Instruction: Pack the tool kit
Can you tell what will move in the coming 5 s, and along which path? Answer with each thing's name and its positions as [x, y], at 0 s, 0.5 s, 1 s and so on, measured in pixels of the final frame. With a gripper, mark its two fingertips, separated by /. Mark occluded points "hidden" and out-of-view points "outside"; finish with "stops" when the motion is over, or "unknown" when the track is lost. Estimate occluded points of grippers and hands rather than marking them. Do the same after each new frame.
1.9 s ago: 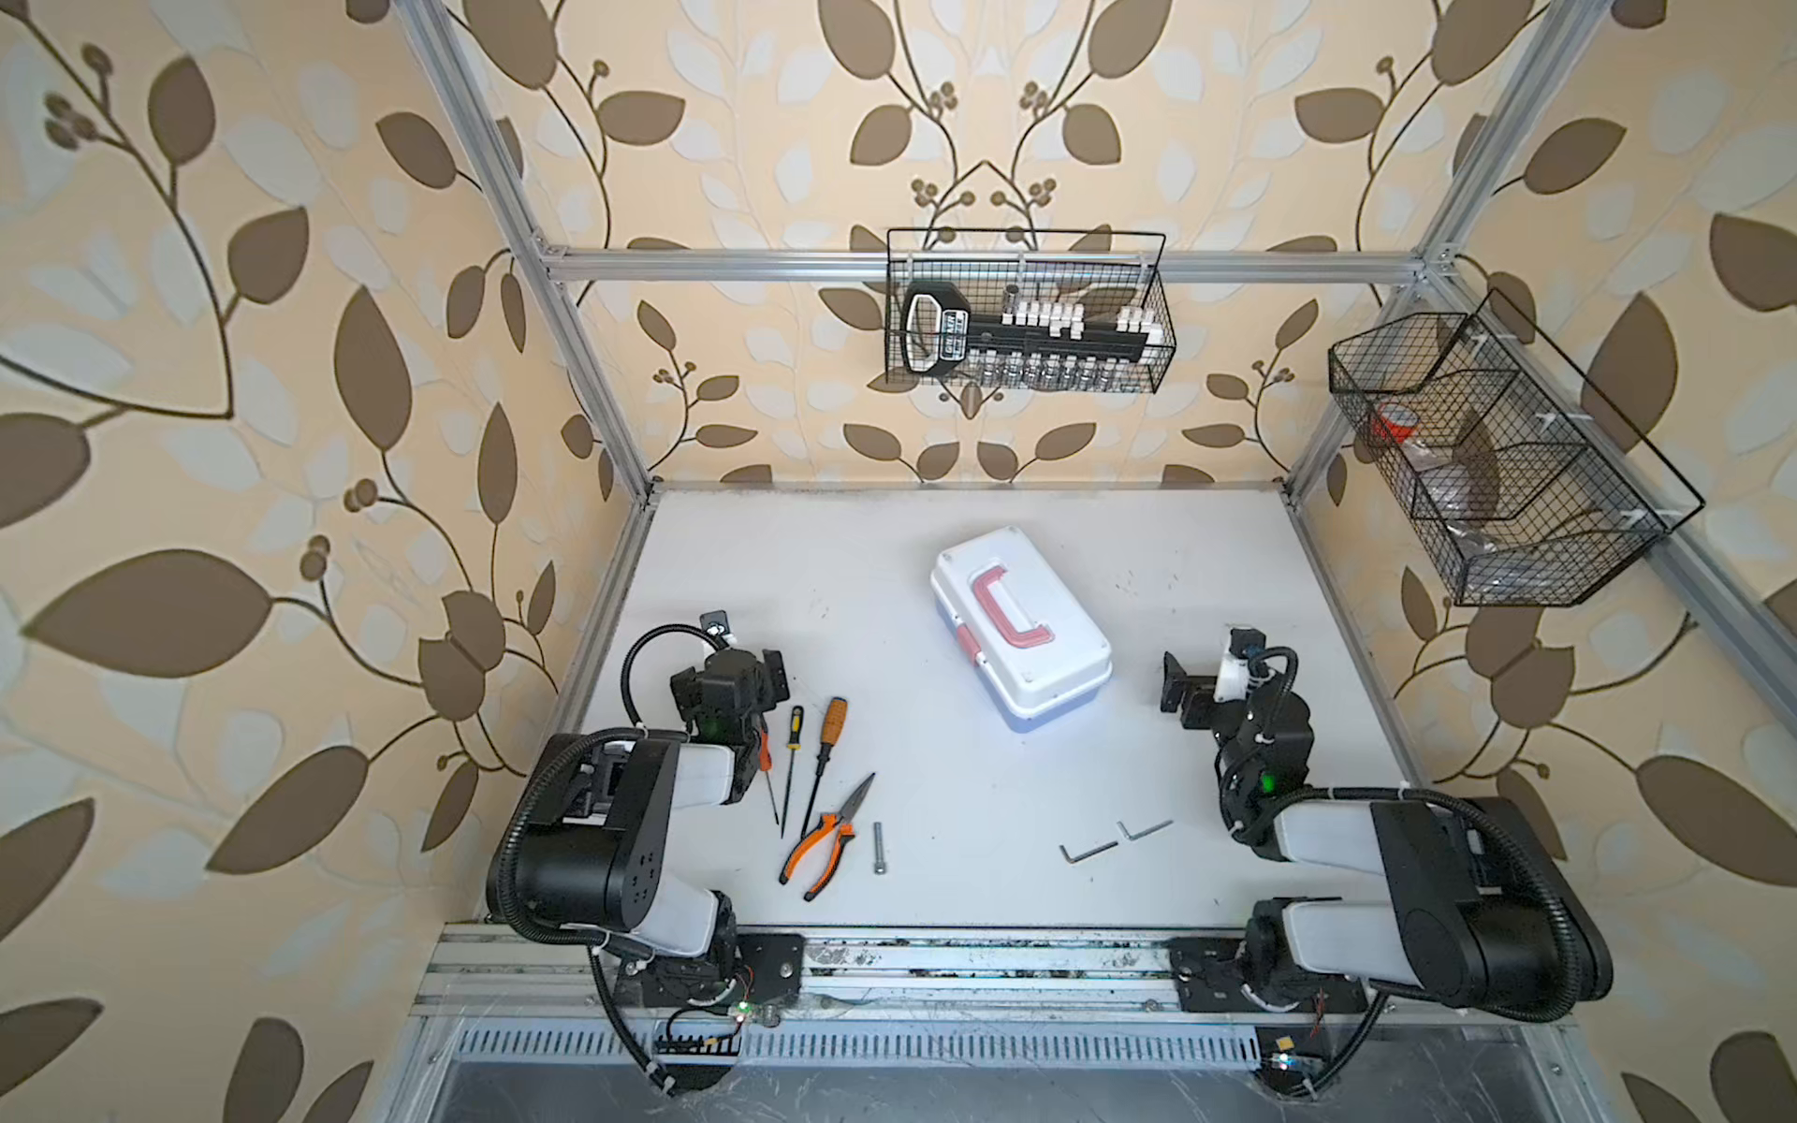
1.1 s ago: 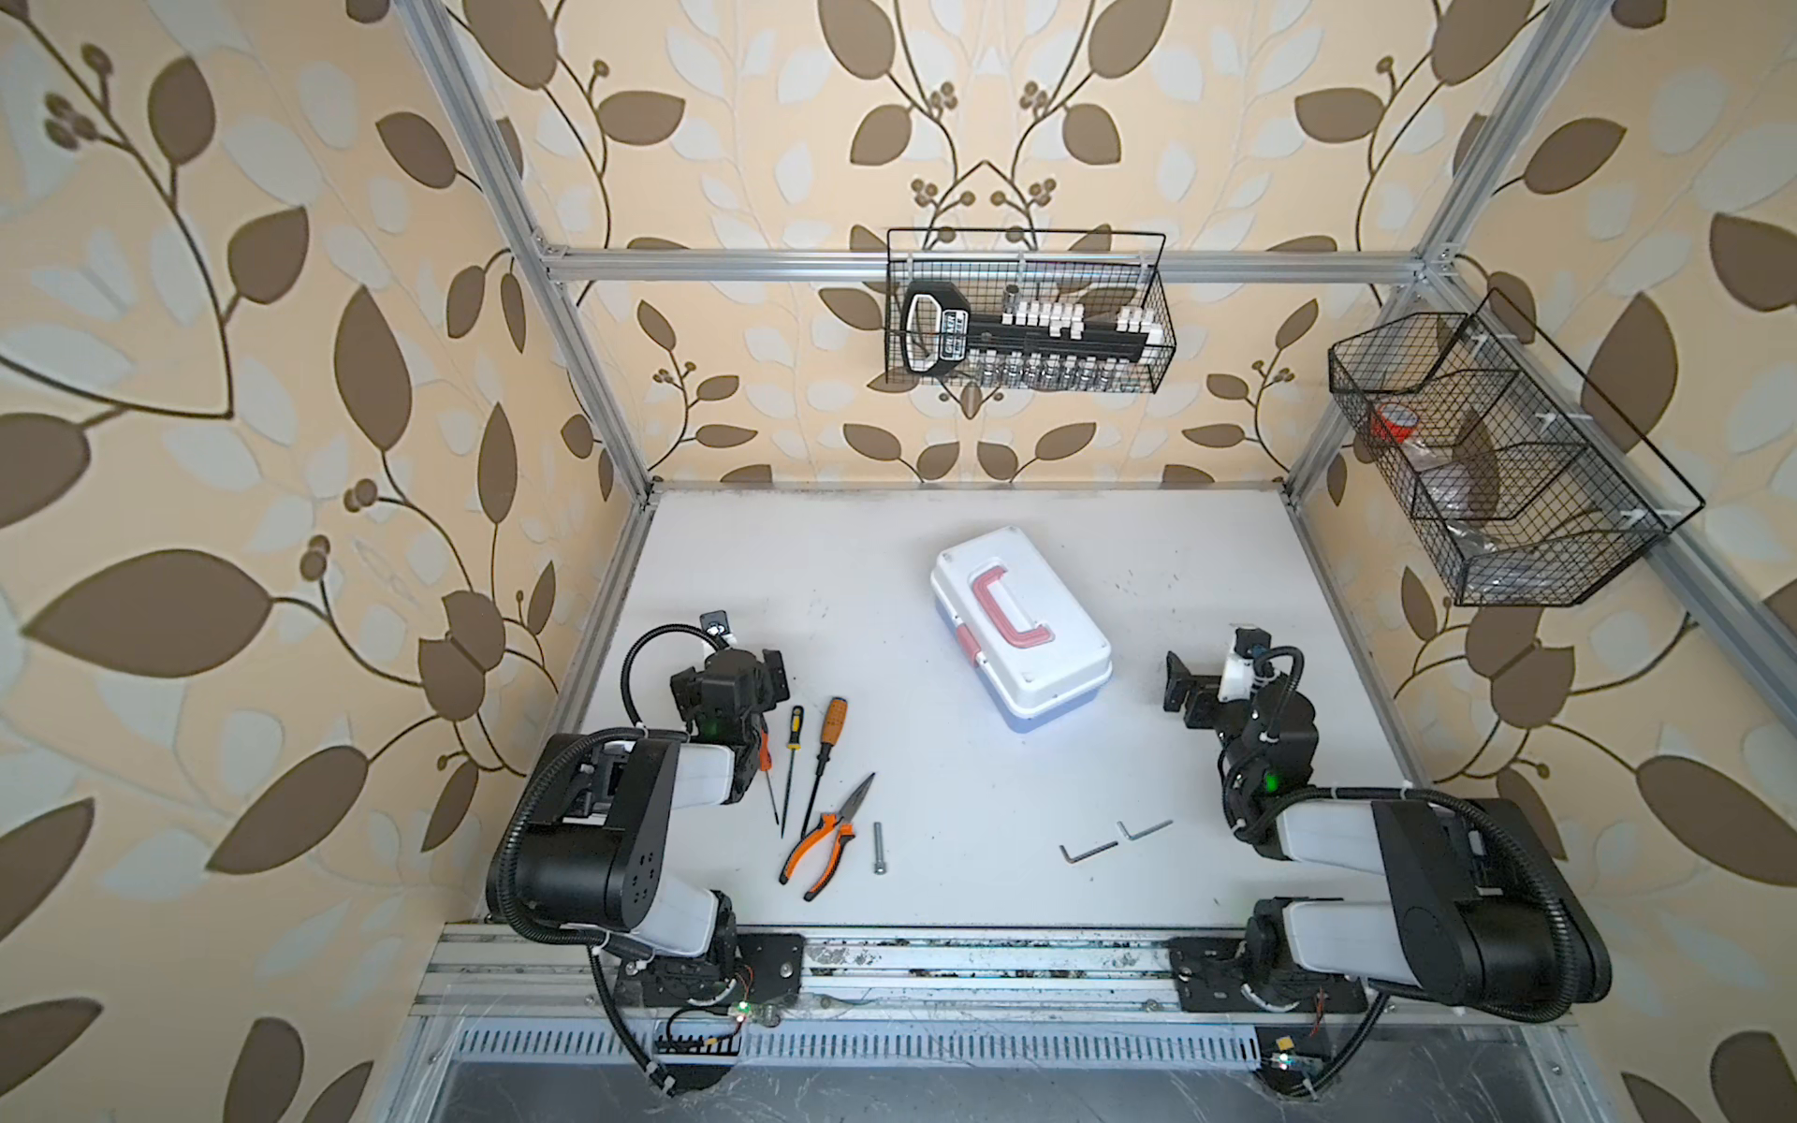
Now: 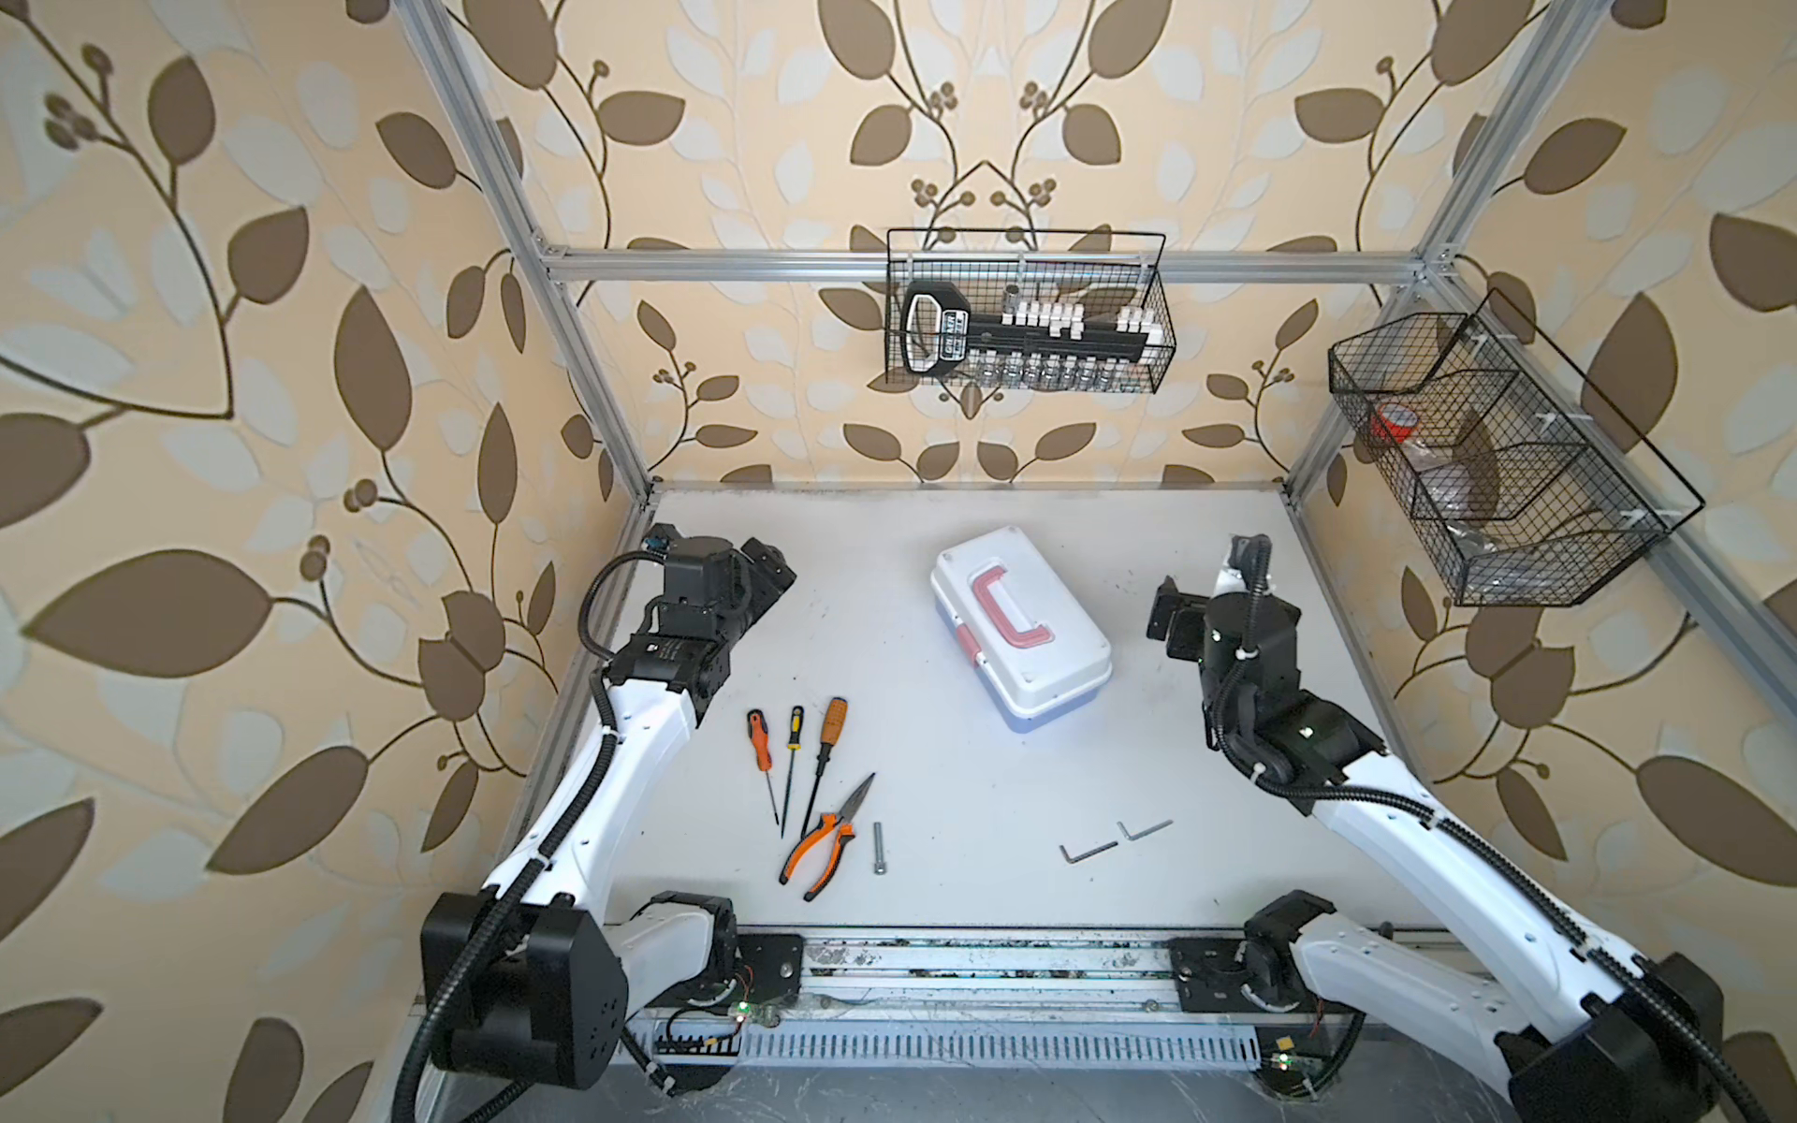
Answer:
blue toolbox with white lid and pink handle: [1019, 629] [1019, 629] [1019, 629] [1019, 629] [1021, 627] [1035, 619] stops
left gripper: [750, 542]/[792, 578] [873, 581]/[913, 607] [900, 652]/[934, 614] [924, 669]/[951, 624] [941, 671]/[964, 626] [959, 660]/[979, 617] [976, 646]/[995, 607] [987, 626]/[1004, 594] [988, 621]/[1005, 592] [984, 618]/[1000, 595] [958, 616]/[975, 594]
right gripper: [1165, 578]/[1235, 592] [1092, 592]/[1109, 627] [1050, 590]/[1069, 618] [1015, 585]/[1032, 618] [1013, 586]/[1027, 618] [1025, 587]/[1046, 611] [1048, 578]/[1071, 601] [1052, 576]/[1077, 598] [1053, 576]/[1078, 598] [1051, 576]/[1076, 598] [1040, 585]/[1062, 610]

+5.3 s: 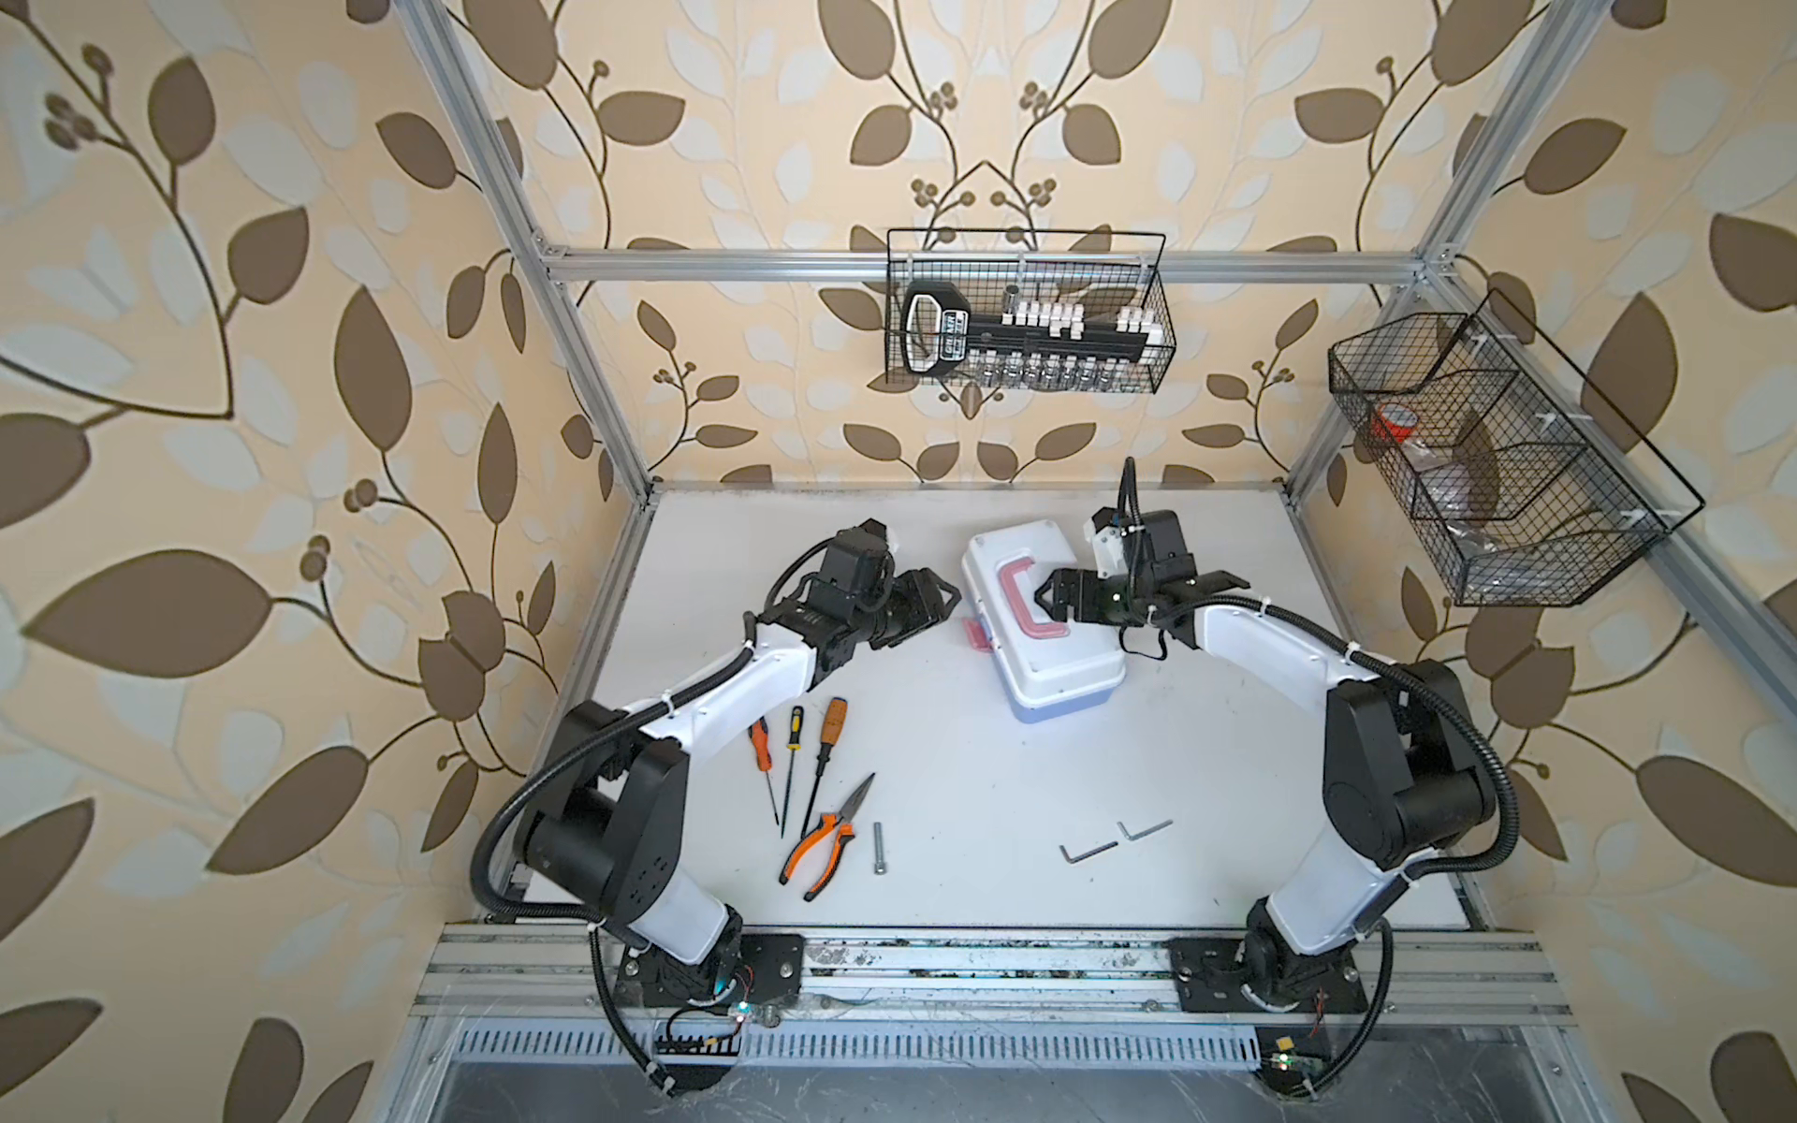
blue toolbox with white lid and pink handle: [1042, 620] [1034, 624] [1030, 626] [1030, 626] [1021, 629] [1010, 633] [1008, 634] [1006, 636] [997, 639] [982, 641] [969, 643]
right gripper: [1033, 592]/[1053, 618] [1021, 581]/[1037, 611] [996, 586]/[1008, 618] [963, 600]/[976, 631] [959, 591]/[982, 619] [964, 585]/[988, 610] [961, 586]/[987, 608] [946, 600]/[968, 623] [937, 603]/[957, 629] [936, 591]/[962, 619] [936, 581]/[967, 608]

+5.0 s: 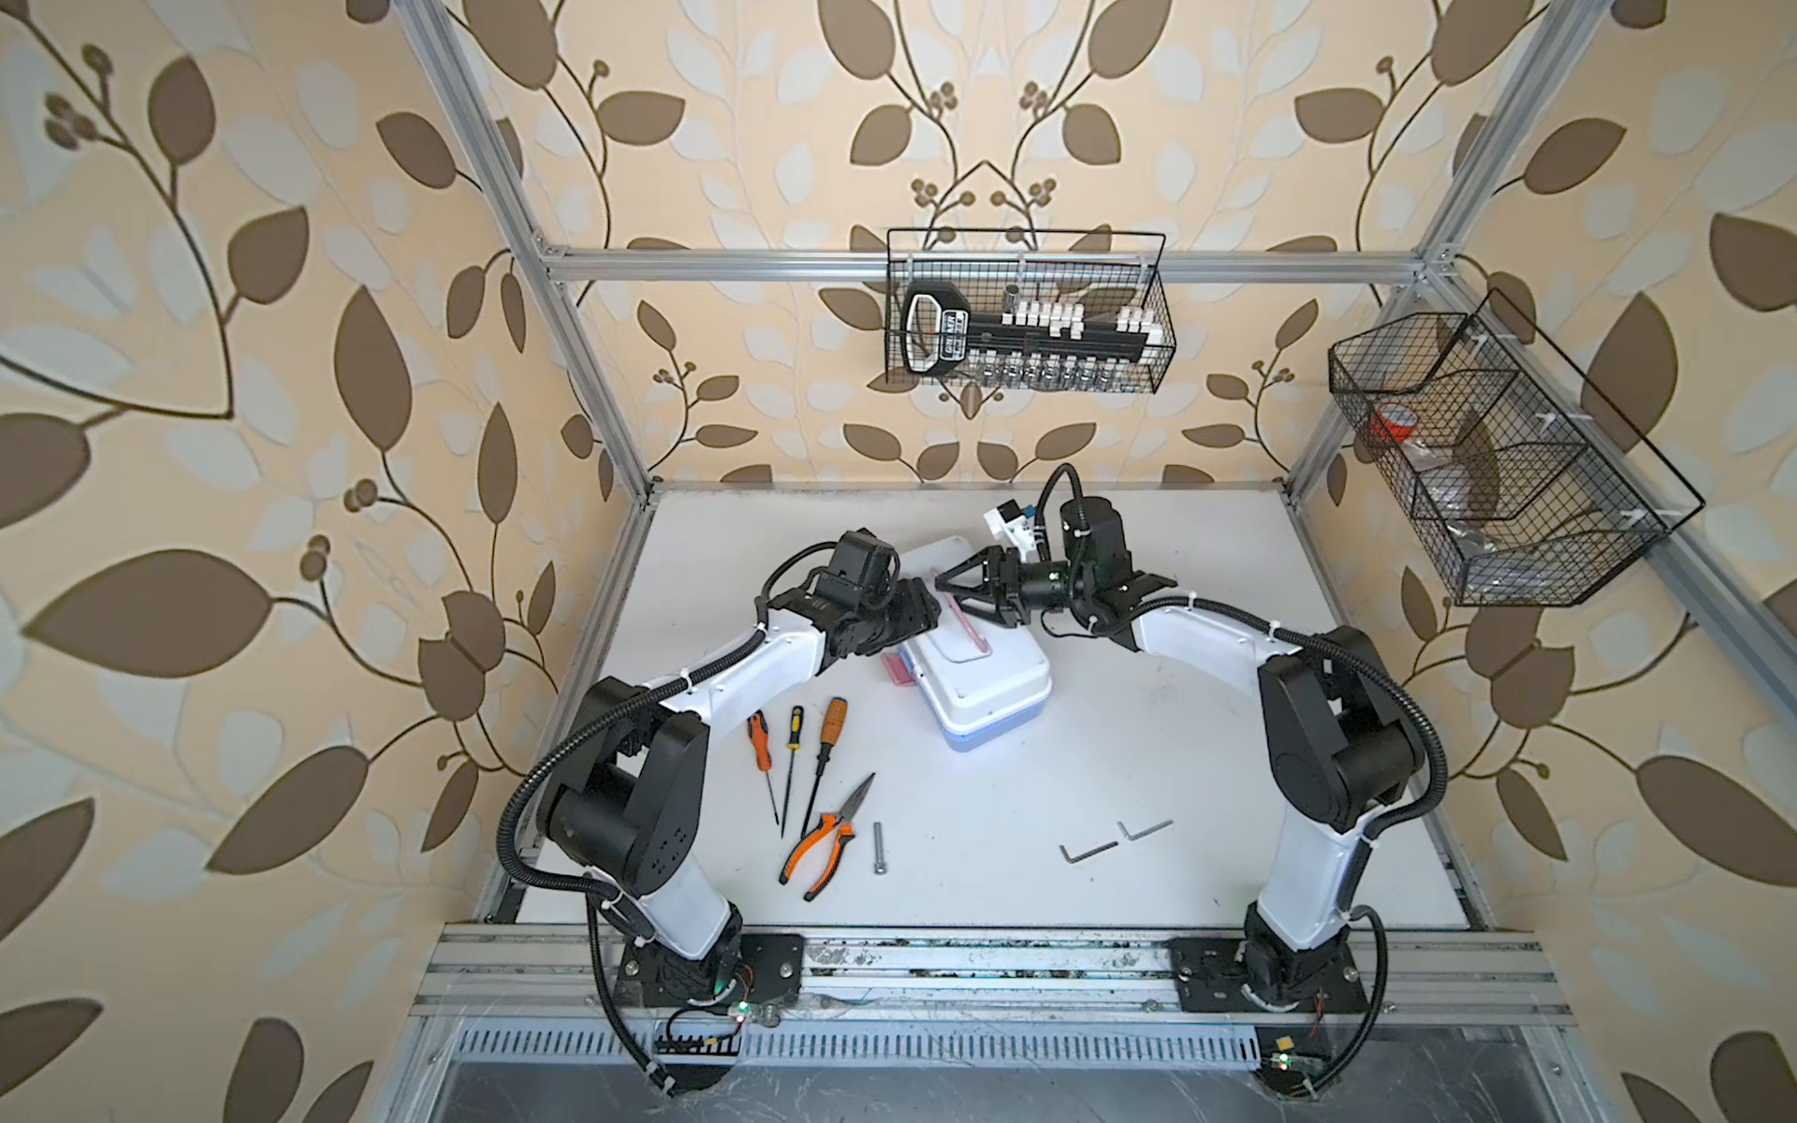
blue toolbox with white lid and pink handle: [969, 643] [971, 643] [974, 640] [976, 640] [986, 638] [1002, 632] [1004, 633] [1008, 629] stops
right gripper: [935, 581]/[966, 609] [957, 573]/[988, 592] [955, 605]/[981, 635] [962, 614]/[984, 649] [982, 600]/[999, 630] [1030, 581]/[1039, 590] [1038, 582]/[1046, 591] [1042, 578]/[1050, 587] stops

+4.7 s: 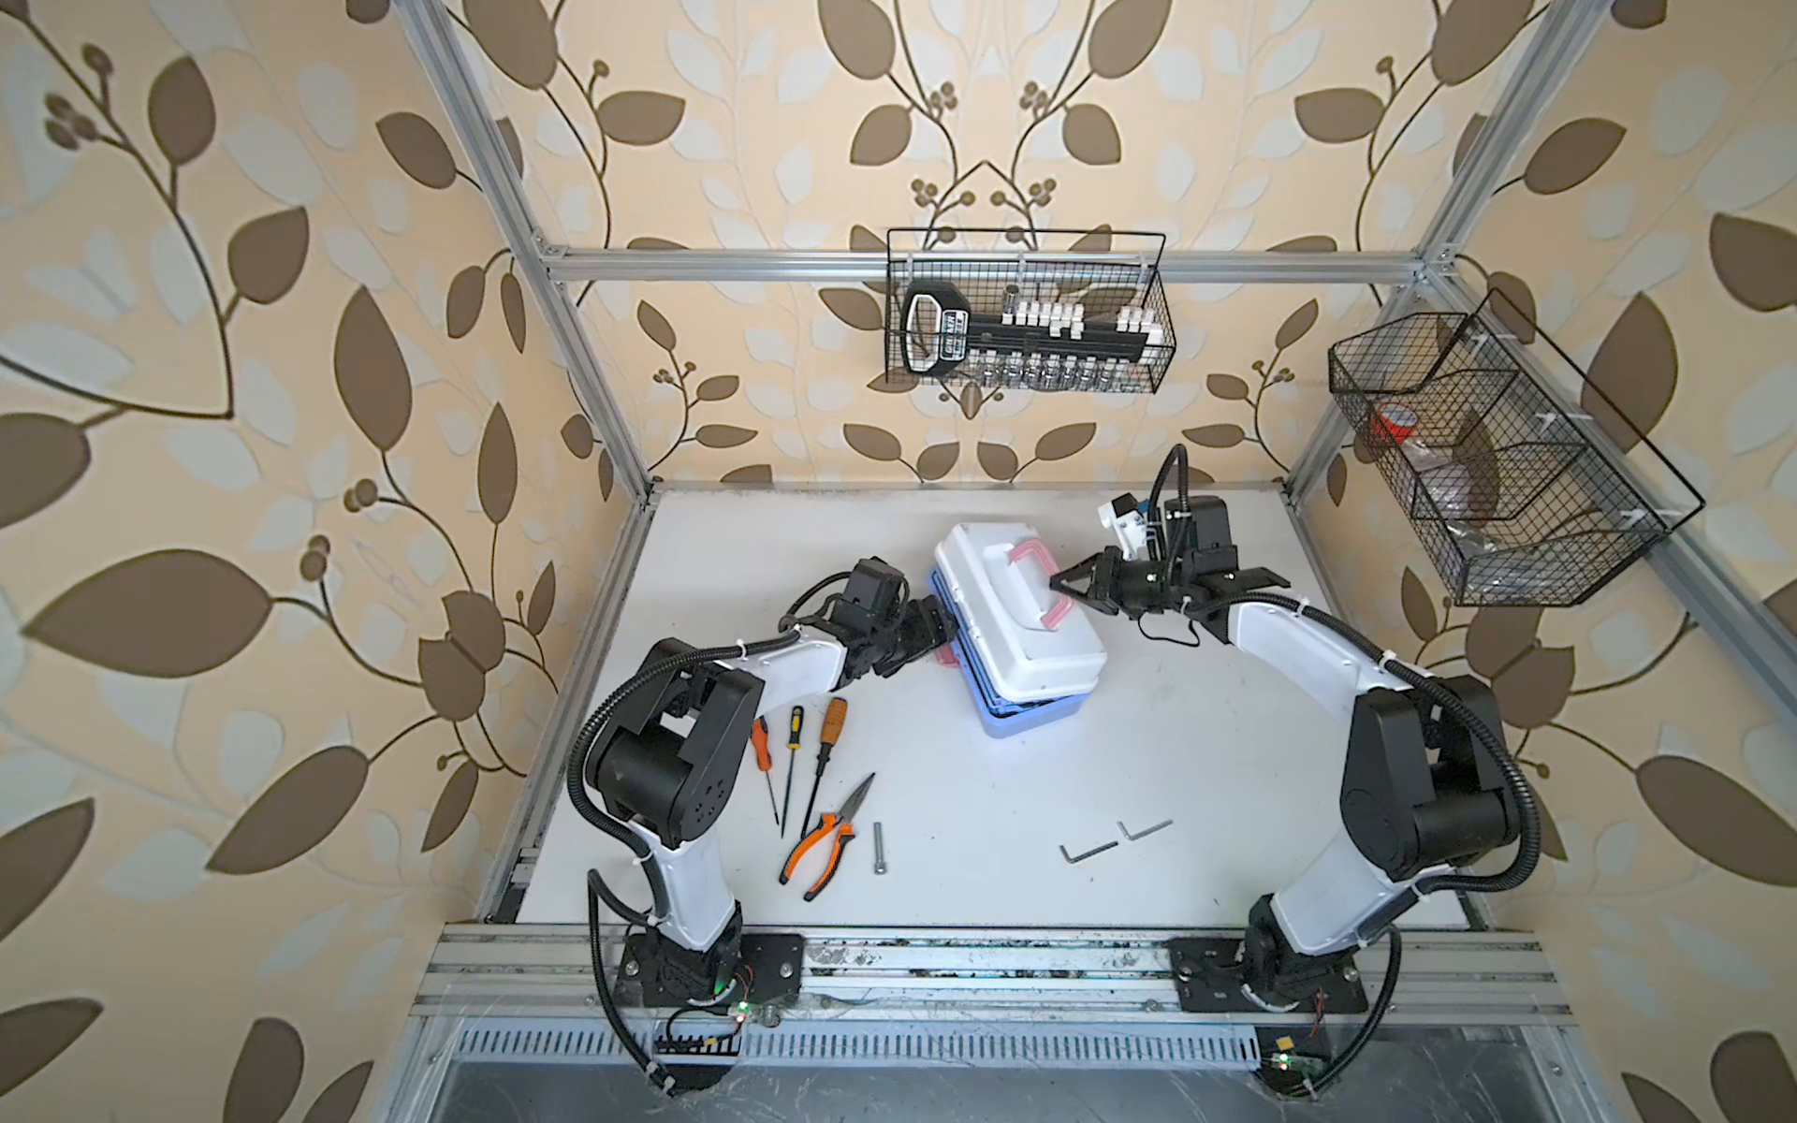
blue toolbox with white lid and pink handle: [1016, 629] [1019, 623] [1024, 619] [1025, 617] [1025, 616] [1026, 613] [1039, 603] [1048, 605] [1050, 609] [1042, 623] [1042, 623]
right gripper: [1047, 578]/[1056, 587] [1059, 576]/[1067, 584] [1070, 571]/[1079, 579] [1076, 570]/[1084, 578] [1077, 568]/[1085, 577] [1085, 566]/[1094, 574] [1128, 569]/[1137, 579] [1153, 579]/[1166, 599] [1160, 584]/[1176, 609] [1157, 612]/[1174, 640] [1162, 620]/[1182, 646]

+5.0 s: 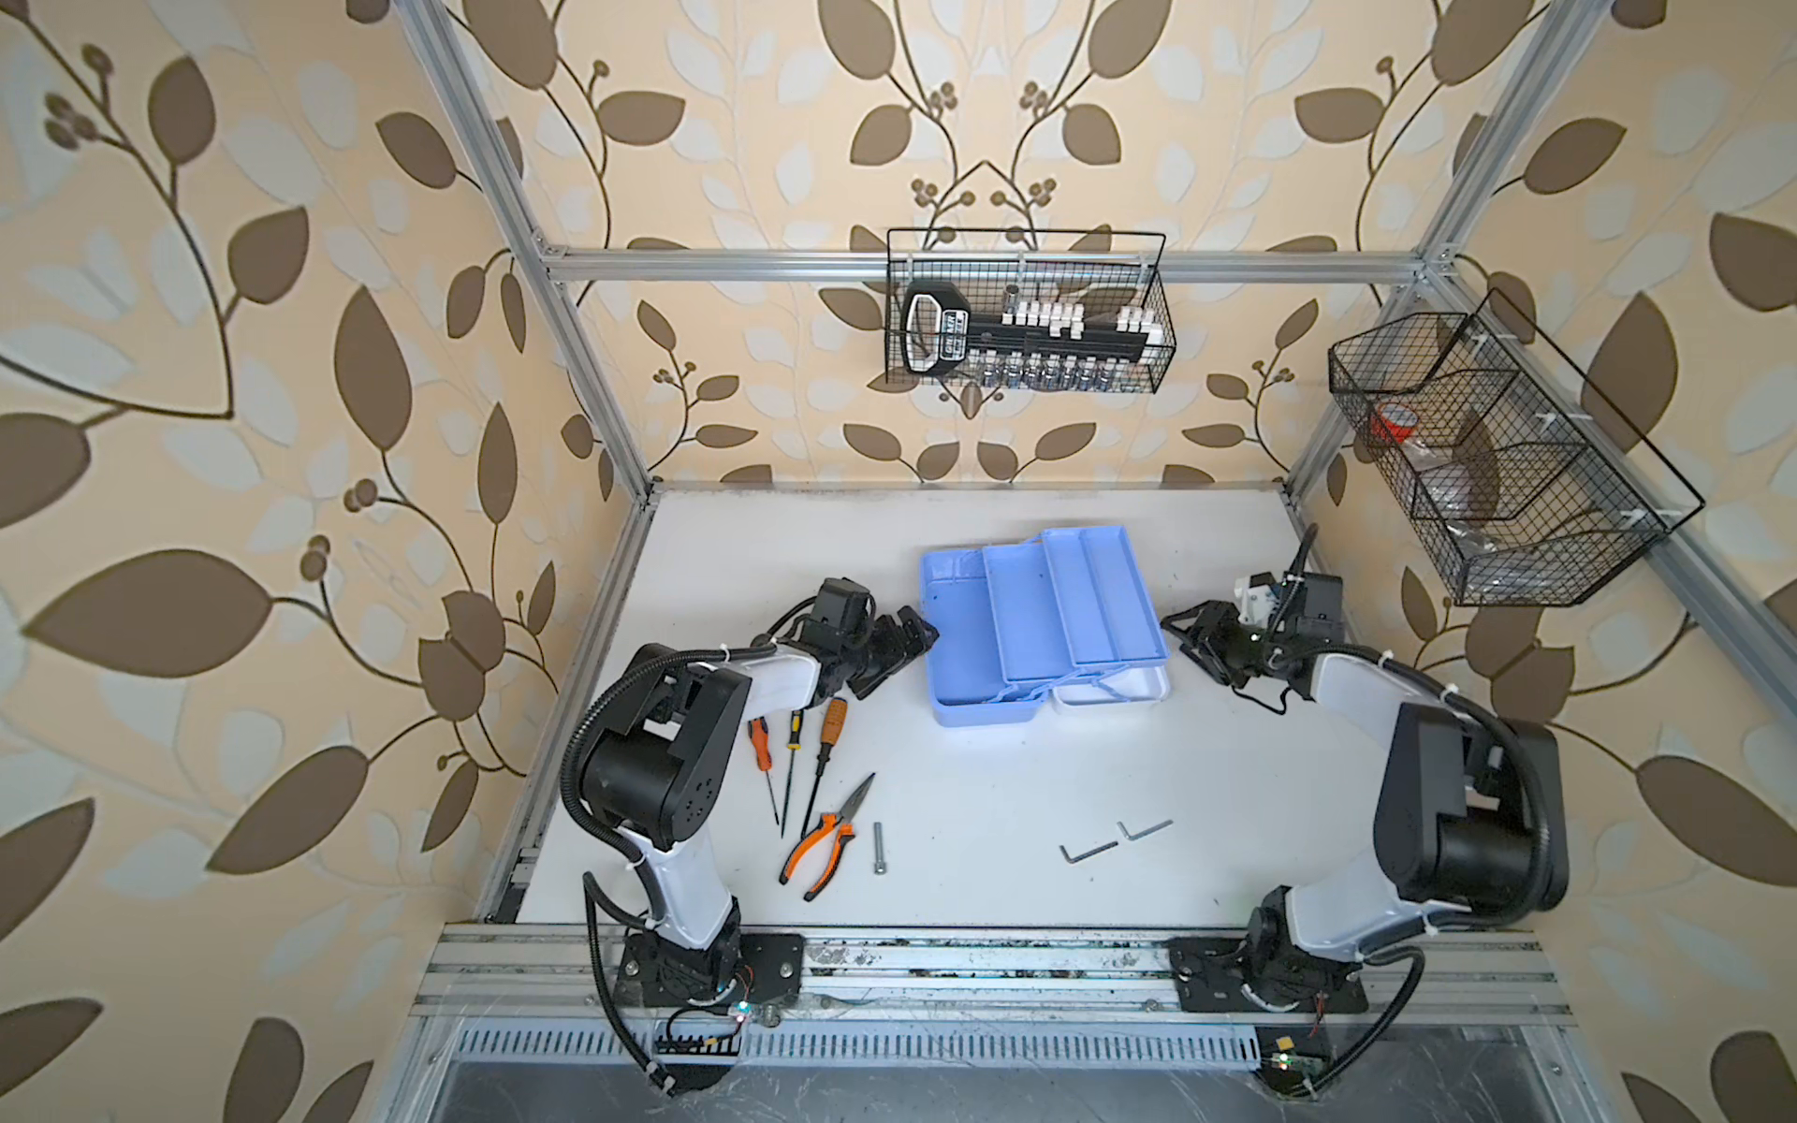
orange-handled pliers: [828, 837] [828, 837] [828, 837] [828, 837] [828, 837] [825, 837] [839, 814] [865, 776] [927, 653] [957, 627] [956, 636]
small steel bolt: [879, 848] [879, 848] [879, 848] [879, 848] hidden hidden hidden [938, 789] [946, 759] [945, 736] [943, 733]
left gripper: [921, 651]/[938, 632] [876, 688]/[898, 669] [832, 726]/[859, 706] [795, 801]/[825, 782] [723, 813]/[758, 785] [694, 814]/[730, 783] [699, 813]/[736, 783] [713, 806]/[750, 777] [746, 786]/[783, 758] [766, 774]/[801, 746] [772, 774]/[805, 746]
right gripper: [1162, 620]/[1182, 646] [1101, 666]/[1123, 704] [1039, 712]/[1063, 762] [938, 804]/[967, 852] [831, 863]/[856, 899] [809, 853]/[829, 883] [827, 815]/[848, 841] [852, 770]/[876, 792] [917, 649]/[942, 663] [944, 624]/[972, 628] [942, 635]/[970, 636]

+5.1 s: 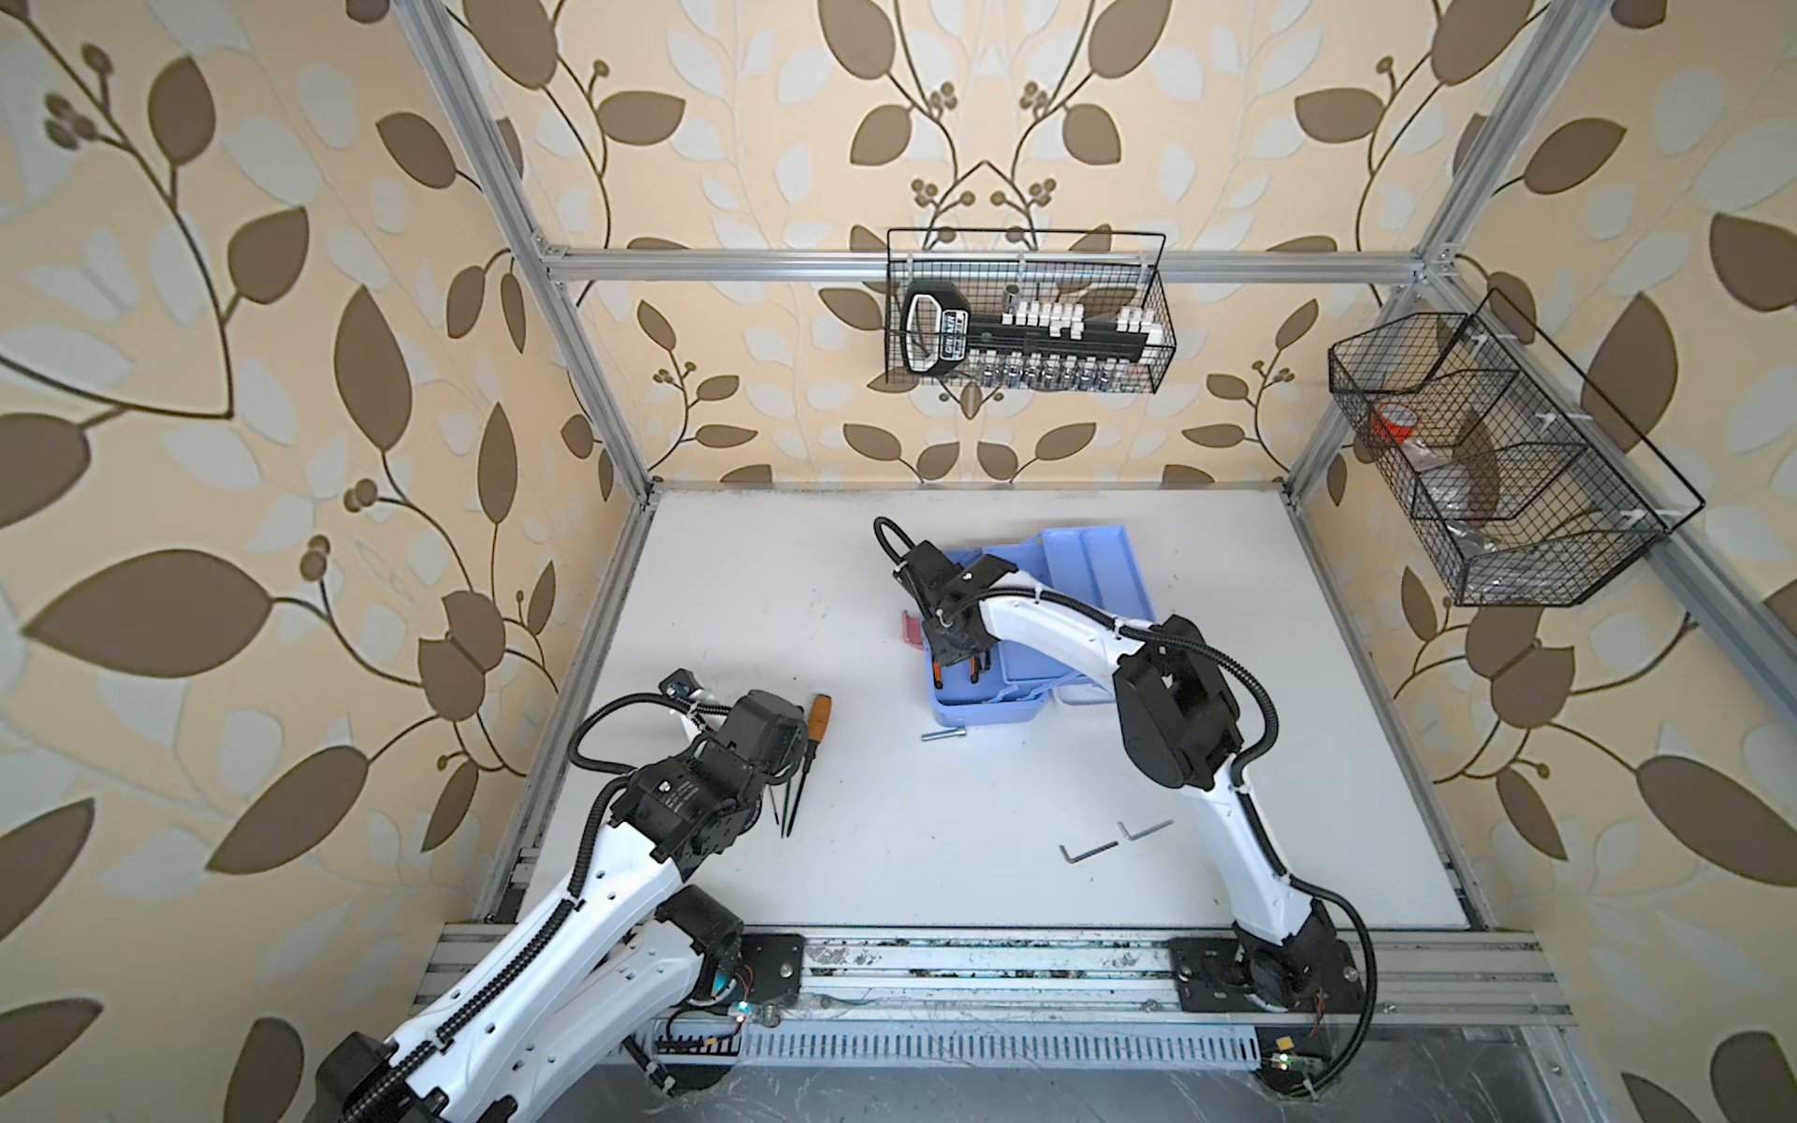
large orange-handled screwdriver: [809, 755] [809, 755] [809, 755] [809, 755] [809, 755] [813, 752] [831, 745] [838, 745] stops
left gripper: [772, 775]/[806, 747] [776, 779]/[809, 751] [778, 785]/[808, 757] [764, 793]/[793, 769] [753, 801]/[781, 779] stops
right gripper: [941, 637]/[969, 637] [933, 636]/[973, 635] [911, 629]/[953, 635] [850, 669]/[887, 680] [801, 702]/[833, 716] [804, 704]/[829, 716] [818, 695]/[841, 713] [816, 702]/[841, 723] [812, 713]/[838, 734] [809, 724]/[837, 746] [812, 733]/[837, 755]

